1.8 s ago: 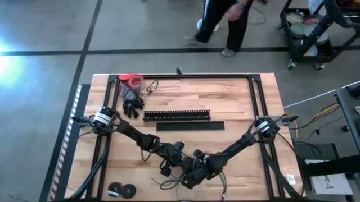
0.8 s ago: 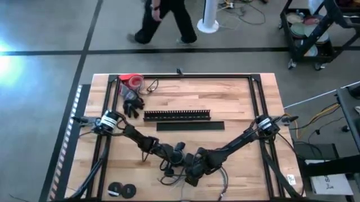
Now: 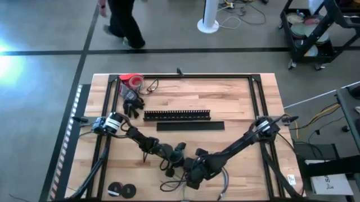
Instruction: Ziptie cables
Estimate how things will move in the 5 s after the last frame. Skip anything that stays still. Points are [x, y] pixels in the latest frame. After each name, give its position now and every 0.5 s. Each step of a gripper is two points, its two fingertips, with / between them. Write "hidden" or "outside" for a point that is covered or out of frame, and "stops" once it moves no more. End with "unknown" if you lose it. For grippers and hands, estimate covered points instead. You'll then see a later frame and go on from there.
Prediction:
bundle of cables: [203, 171] [203, 171] [204, 172] [205, 171] [205, 172] [204, 173] [203, 173] [202, 174] [203, 174] [200, 173] [189, 166]
black zip tie: hidden hidden hidden hidden hidden [181, 162] [179, 160] [177, 157] [177, 157] [175, 156] [165, 155]
left gripper: [192, 166]/[191, 167] [191, 166]/[190, 167] [191, 166]/[190, 167] [191, 166]/[190, 167] [190, 165]/[189, 167] [188, 165]/[187, 167] [187, 165]/[186, 170] [186, 166]/[185, 174] [186, 173]/[185, 179] [182, 175]/[181, 181] [169, 161]/[167, 168]
right gripper: [188, 169]/[187, 167] [188, 170]/[187, 167] [189, 170]/[188, 167] [189, 170]/[188, 167] [193, 176]/[191, 170] [202, 187]/[198, 179] [211, 195]/[207, 187] [220, 201]/[217, 195] [218, 201]/[215, 195] [212, 197]/[209, 193] [191, 171]/[189, 168]

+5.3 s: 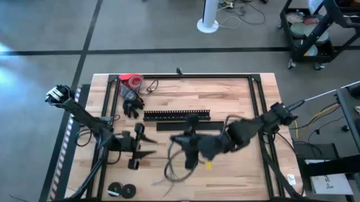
bundle of cables: [178, 158] [176, 122] [177, 113] [179, 107] [175, 106] [170, 107] [174, 115] [178, 118] [180, 118] stops
black zip tie: [156, 158] hidden hidden hidden hidden hidden hidden hidden hidden hidden [157, 98]
left gripper: [157, 143]/[157, 151] [170, 115]/[170, 123] [176, 114]/[176, 120] [170, 113]/[169, 116] [157, 112]/[156, 114] [146, 109]/[146, 112] [155, 115]/[155, 117] [163, 117]/[163, 119] [162, 116]/[162, 119] [163, 110]/[160, 118] [172, 111]/[170, 120]
right gripper: [172, 140]/[170, 137] [169, 109]/[169, 106] [166, 102]/[166, 99] [180, 98]/[180, 95] [186, 105]/[185, 103] [178, 107]/[177, 104] [185, 115]/[185, 113] [191, 118]/[190, 115] [195, 119]/[194, 117] stops

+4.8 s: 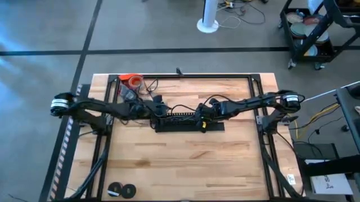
black zip tie: [152, 98] [164, 98] [166, 99] stops
left gripper: [172, 109]/[168, 119] [173, 115]/[172, 121] [173, 115]/[171, 121] [173, 115]/[171, 121] [171, 114]/[169, 120] [170, 114]/[168, 120] [168, 114]/[167, 120] [167, 114]/[165, 120] [165, 114]/[163, 120] [163, 114]/[162, 120] [158, 114]/[157, 119]
right gripper: [195, 119]/[194, 117] [200, 120]/[200, 117] [204, 120]/[204, 118] [209, 121]/[208, 118] [208, 121]/[207, 115] [194, 117]/[193, 112] [180, 114]/[179, 110] [171, 112]/[170, 109] [170, 112]/[169, 109] [169, 109]/[167, 107] [170, 112]/[169, 109]

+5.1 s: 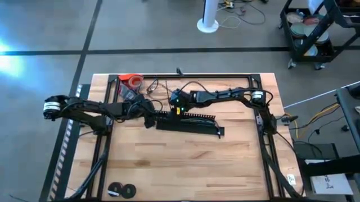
bundle of cables: [187, 121] [188, 122] [189, 130] [189, 130] [189, 130] [189, 130] [189, 130] [189, 130] [190, 131] [192, 132] [197, 136]
black zip tie: [169, 99] [172, 104] [168, 117] [167, 116] [166, 115] [166, 114] [166, 114] [166, 114] [169, 121] [173, 129] [179, 128]
black slotted cable duct: [182, 119] [184, 122] [187, 130] [187, 130] [187, 130] [187, 130] [187, 130] [187, 130] [188, 132] [188, 134] [193, 139]
flat black duct cover: [190, 128] [192, 132] [195, 136] [195, 136] [195, 136] [195, 136] [195, 136] [195, 136] [196, 137] [197, 139] [204, 141]
left gripper: [157, 114]/[156, 118] [158, 123]/[157, 127] [161, 140]/[160, 144] stops
right gripper: [171, 113]/[170, 110] [173, 116]/[172, 113] [177, 126]/[175, 123] [174, 123]/[172, 121] [170, 121]/[168, 119] [167, 120]/[165, 117] [167, 119]/[165, 116] [167, 118]/[165, 115] [172, 125]/[170, 122] [178, 134]/[177, 131] [182, 134]/[181, 131]

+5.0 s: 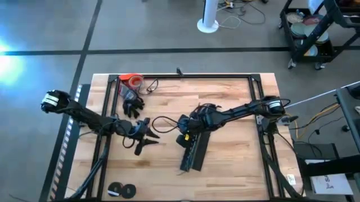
bundle of cables: [197, 136] [196, 136] [196, 136] [196, 136] [199, 135] [202, 136] [205, 138] stops
black zip tie: [179, 128] [179, 122] [179, 122] [178, 122] hidden hidden hidden hidden [190, 132] [190, 127] [190, 128]
black slotted cable duct: [193, 139] [193, 139] [193, 139] [193, 137] [196, 135] [199, 135] [202, 137] stops
left gripper: [160, 137]/[159, 143] [175, 151]/[174, 159] [179, 161]/[180, 170] [183, 160]/[183, 166] [176, 152]/[176, 156] [172, 148]/[172, 151] stops
right gripper: [182, 134]/[181, 131] [182, 128]/[181, 125] [183, 128]/[182, 126] [183, 129]/[182, 126] [182, 137]/[181, 134] [179, 143]/[178, 140] [175, 147]/[174, 144] [172, 151]/[170, 148] [178, 147]/[176, 142] [190, 141]/[188, 137] [192, 139]/[190, 136]

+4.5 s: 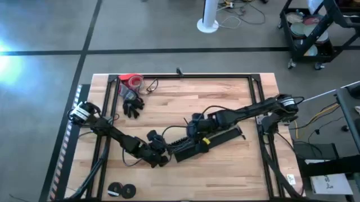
black zip tie: [190, 127] [190, 128] [191, 129] [191, 128] [192, 128] [187, 134] [185, 136] [185, 133] hidden hidden [199, 130]
right gripper: [190, 141]/[188, 137] [192, 139]/[190, 136] [193, 138]/[192, 135] [194, 137]/[192, 134] [195, 136]/[193, 133] [192, 140]/[190, 137] [190, 141]/[189, 138] [190, 142]/[188, 139] [189, 143]/[188, 140] [193, 141]/[191, 138] [199, 136]/[197, 133]

